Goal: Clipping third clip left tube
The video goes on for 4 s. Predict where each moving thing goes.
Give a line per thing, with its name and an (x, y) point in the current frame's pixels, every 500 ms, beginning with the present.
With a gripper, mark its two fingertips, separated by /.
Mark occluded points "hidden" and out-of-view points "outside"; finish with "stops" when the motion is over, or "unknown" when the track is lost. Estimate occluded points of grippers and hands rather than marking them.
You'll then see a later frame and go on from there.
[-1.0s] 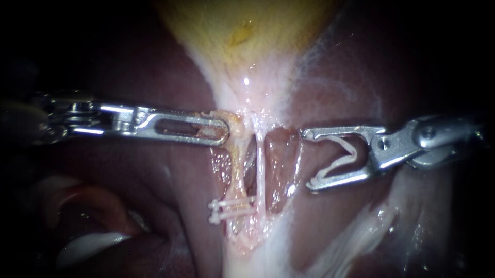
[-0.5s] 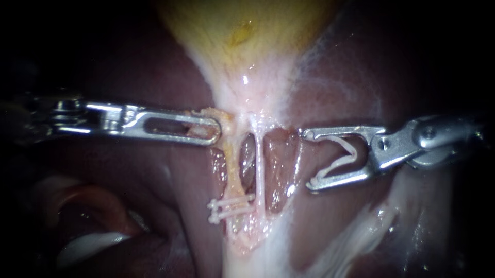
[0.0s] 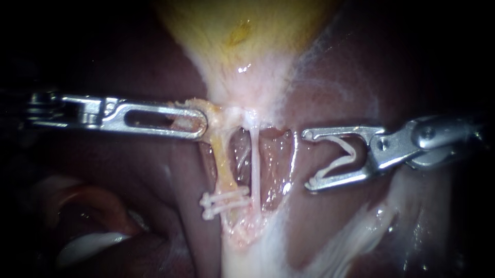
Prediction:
white surgical clip: (333, 160) (295, 164) (261, 169) (239, 173) (230, 178) (224, 176) (223, 171) (224, 165) (224, 160)
right gripper: (302, 134)/(306, 186) (269, 141)/(268, 190) (239, 148)/(235, 195) (220, 155)/(213, 199) (209, 163)/(205, 206) (199, 161)/(198, 202) (196, 160)/(197, 190) (196, 158)/(197, 177) (196, 158)/(196, 166)

